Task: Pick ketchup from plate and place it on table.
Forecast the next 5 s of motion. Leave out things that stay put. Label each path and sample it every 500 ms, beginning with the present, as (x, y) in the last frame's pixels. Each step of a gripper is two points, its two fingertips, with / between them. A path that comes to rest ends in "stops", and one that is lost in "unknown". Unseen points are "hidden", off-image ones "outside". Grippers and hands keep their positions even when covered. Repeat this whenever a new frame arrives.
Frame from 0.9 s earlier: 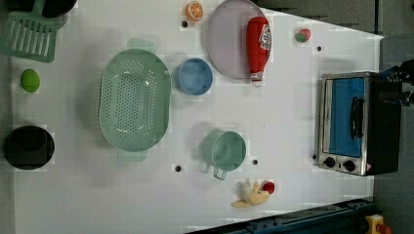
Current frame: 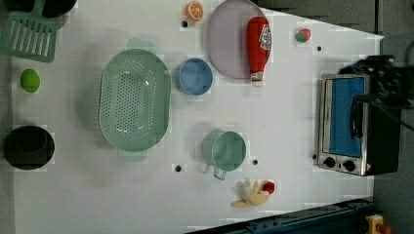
red ketchup bottle: (258, 48) (258, 48) (258, 48) (258, 47) (256, 44) (259, 43) (268, 45) (311, 49) (326, 72) (294, 115) (277, 118)
black robot gripper: (354, 98)/(339, 71) (308, 78)/(289, 61) (277, 64)/(258, 55) (268, 59)/(250, 54) (257, 51)/(244, 49) (257, 49)/(246, 47) (266, 51)/(256, 49) (306, 55)/(296, 53) (322, 79)/(311, 77) (293, 118)/(282, 118) (289, 123)/(274, 117)

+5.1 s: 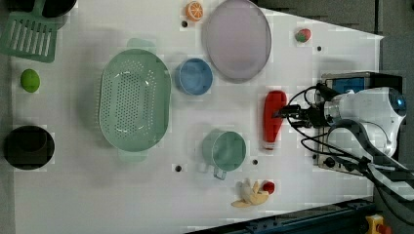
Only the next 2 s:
black robot gripper: (289, 123)/(272, 115) (302, 122)/(282, 109) (347, 122)/(328, 99) (400, 109)/(383, 86) (405, 108)/(385, 99)

